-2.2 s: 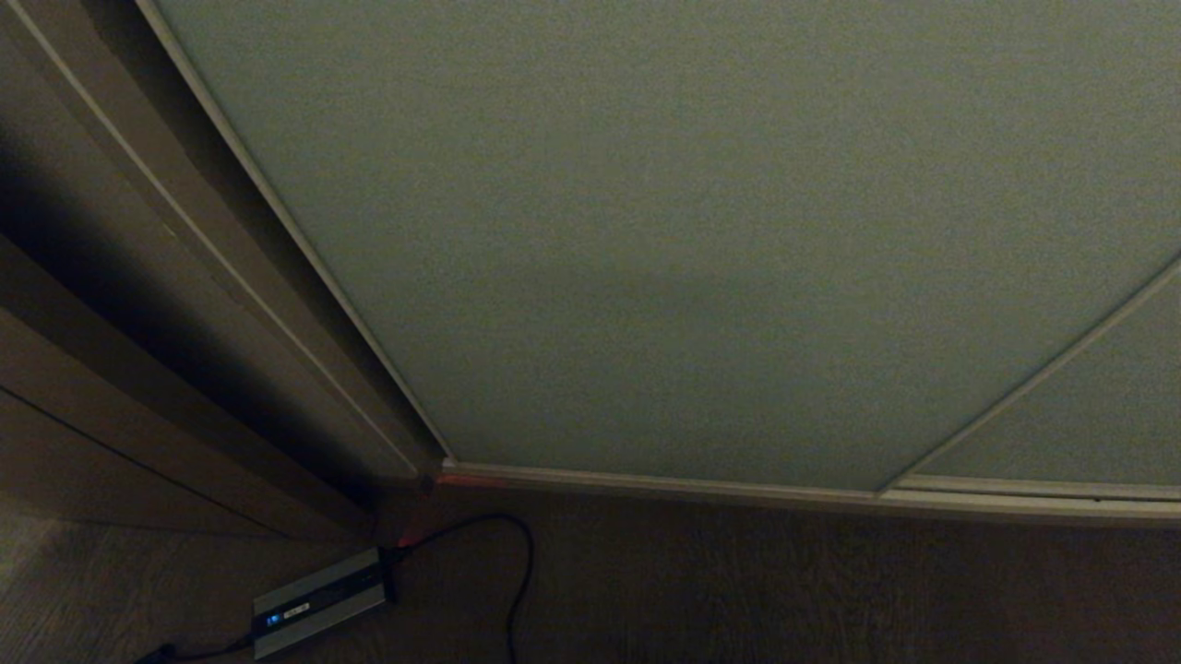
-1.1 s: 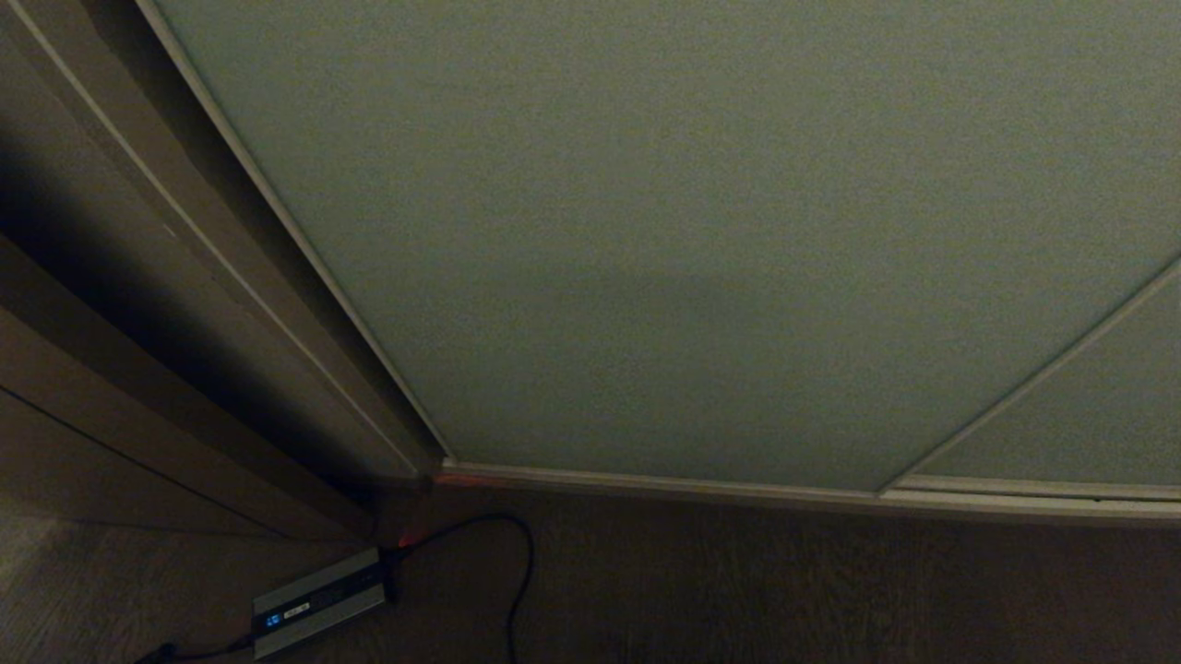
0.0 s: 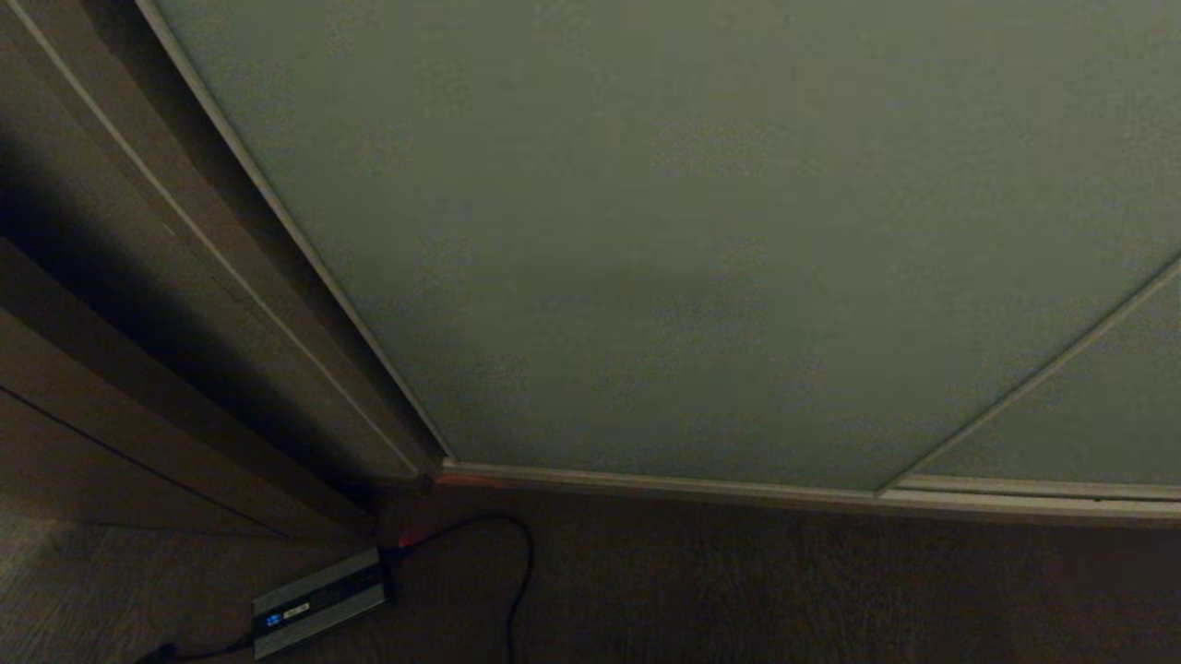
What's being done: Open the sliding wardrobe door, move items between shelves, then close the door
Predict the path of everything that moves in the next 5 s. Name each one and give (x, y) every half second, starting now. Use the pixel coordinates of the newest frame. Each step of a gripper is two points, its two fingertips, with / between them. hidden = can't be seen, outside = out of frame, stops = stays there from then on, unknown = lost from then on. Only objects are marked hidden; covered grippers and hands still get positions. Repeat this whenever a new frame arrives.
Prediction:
pale green sliding wardrobe door: (692, 212) (692, 212) (692, 212) (692, 212) (692, 212) (708, 214) (743, 219) (796, 225) (867, 235) (929, 248) (977, 264)
robot's left gripper: outside outside outside outside outside outside outside outside (506, 21)/(508, 21) outside (251, 221)/(253, 222)

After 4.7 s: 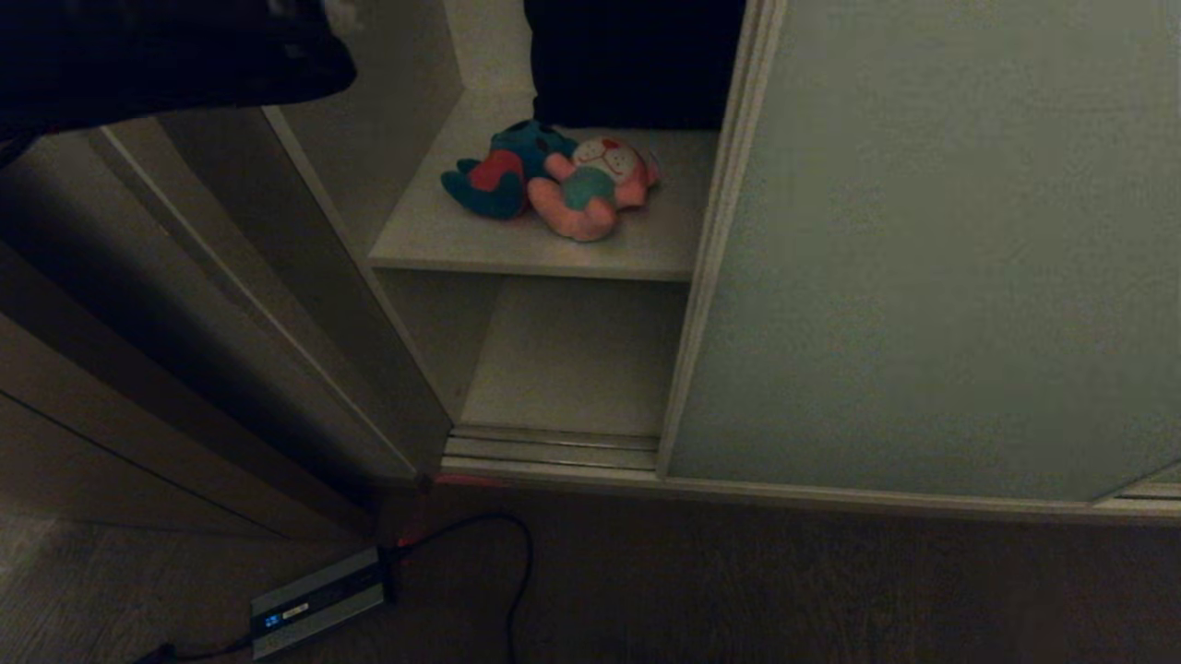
pale green sliding wardrobe door: (948, 253) (992, 270) (1021, 286) (1046, 302) (1065, 326) (1078, 345) (1082, 354) (1087, 363) stops
robot's left gripper: (348, 23)/(350, 23) (209, 331)/(212, 331) (182, 350)/(184, 351) (293, 181)/(294, 181) (384, 174)/(392, 174) (398, 158)/(451, 159) (404, 185)/(470, 183) (412, 189)/(478, 178) (426, 206)/(490, 194) (445, 204)/(500, 194) (474, 198)/(479, 197)

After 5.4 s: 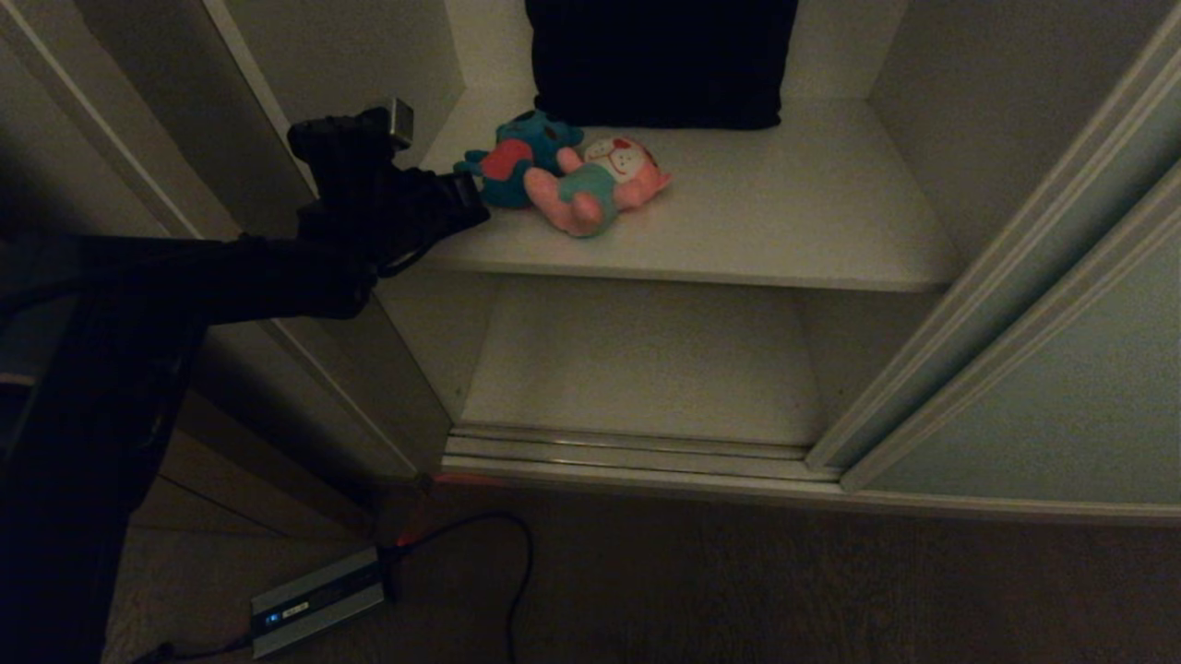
pale green sliding wardrobe door: (1087, 363) (1087, 363) (1087, 363) (1087, 363) (1087, 363) (1087, 363) (1087, 369) (1091, 409) (1096, 448) stops
blue koala plush toy: (517, 159) (517, 159) (517, 159) (517, 159) (517, 159) (517, 159) (517, 161) (516, 175) (515, 190) stops
pink plush toy with teal shirt: (596, 184) (596, 184) (596, 184) (596, 184) (596, 184) (596, 184) (596, 187) (597, 205) (598, 223) stops
robot's left gripper: (472, 179)/(473, 179) (460, 132)/(461, 132) (458, 165)/(496, 161) (446, 161)/(508, 156) (441, 188)/(511, 185) (438, 200)/(512, 204) (435, 201)/(511, 207) (425, 184)/(502, 182) (411, 164)/(491, 159) (433, 197)/(504, 181) (443, 211)/(511, 193)

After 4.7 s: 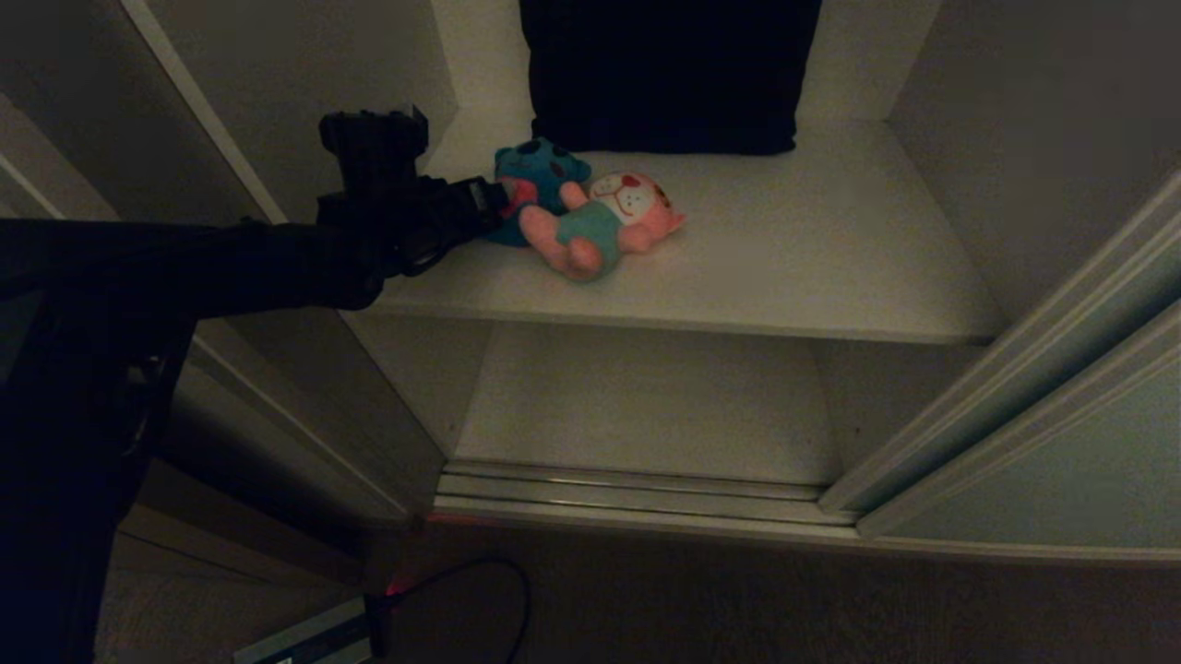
blue koala plush toy: (520, 192) (519, 192) (514, 188) (510, 170) (509, 142) (481, 120) (436, 118) (199, 321) (89, 623) (171, 646) (240, 651)
robot's left gripper: (440, 205)/(509, 187) (456, 210)/(503, 198) (484, 207)/(489, 206) (478, 151)/(483, 150) (457, 85)/(464, 83) (428, 11)/(435, 10) (373, 24)/(381, 22) (119, 197)/(130, 198) outside outside outside

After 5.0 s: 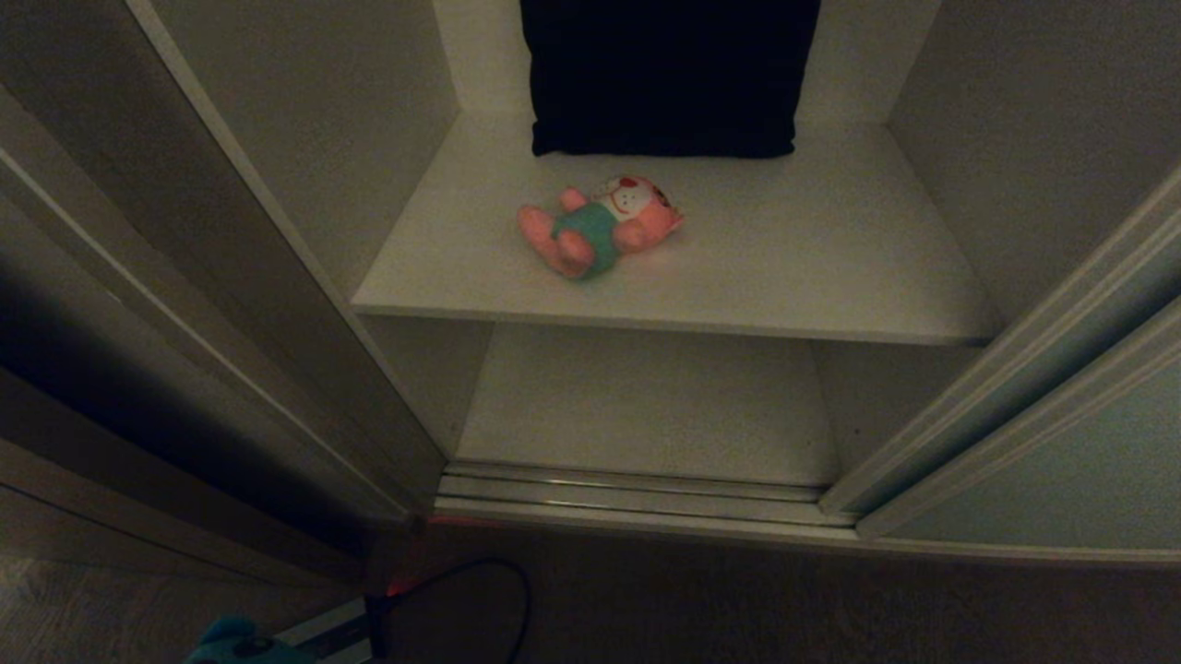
pale green sliding wardrobe door: (1096, 454) (1095, 449) (1094, 444) (1087, 365) (1087, 363) (1091, 379) (1097, 391) (1102, 388) (1105, 372) (1108, 362) (1112, 352)
pink plush toy with teal shirt: (598, 227) (598, 224) (598, 221) (596, 190) (596, 183) (594, 132) (593, 70) (584, 9) (563, 4) hidden hidden

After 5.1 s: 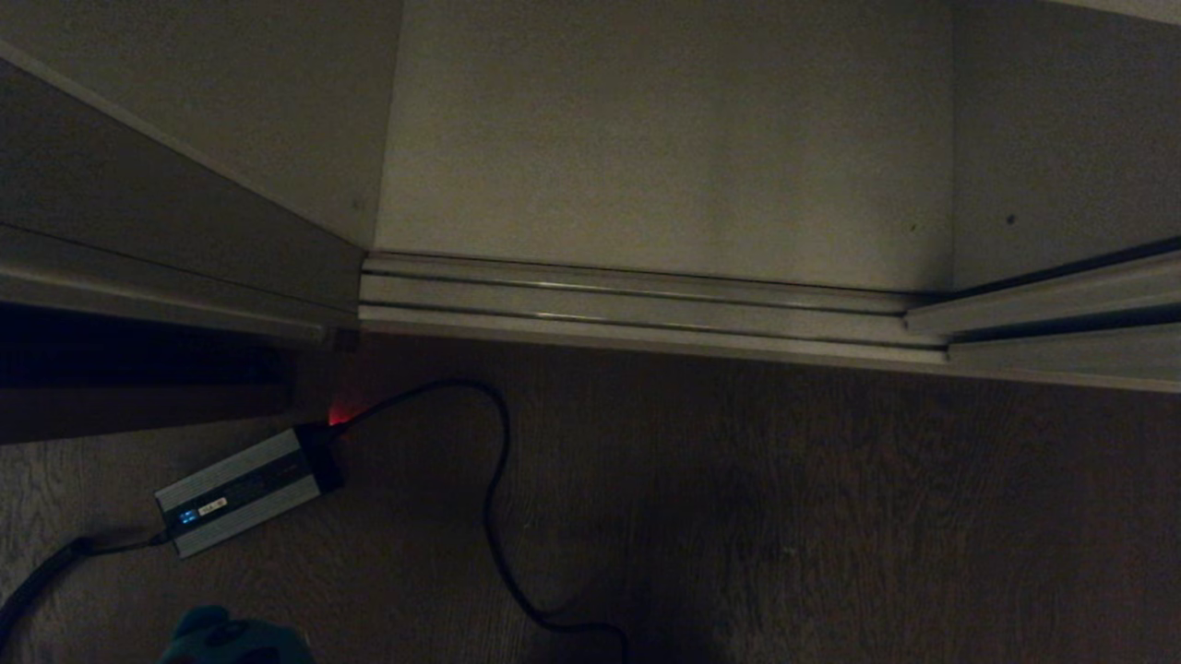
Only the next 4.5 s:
blue koala plush toy: (231, 651) (208, 637) (295, 533) (418, 408) (460, 283) (490, 197) (515, 161) (532, 169) (545, 166) (556, 161)
robot's left gripper: outside outside (229, 471)/(237, 474) (373, 347)/(380, 348) (412, 237)/(418, 237) (439, 152)/(446, 151) (449, 146)/(456, 144) (480, 181)/(487, 180) (493, 184)/(501, 183) (468, 174)/(523, 164)

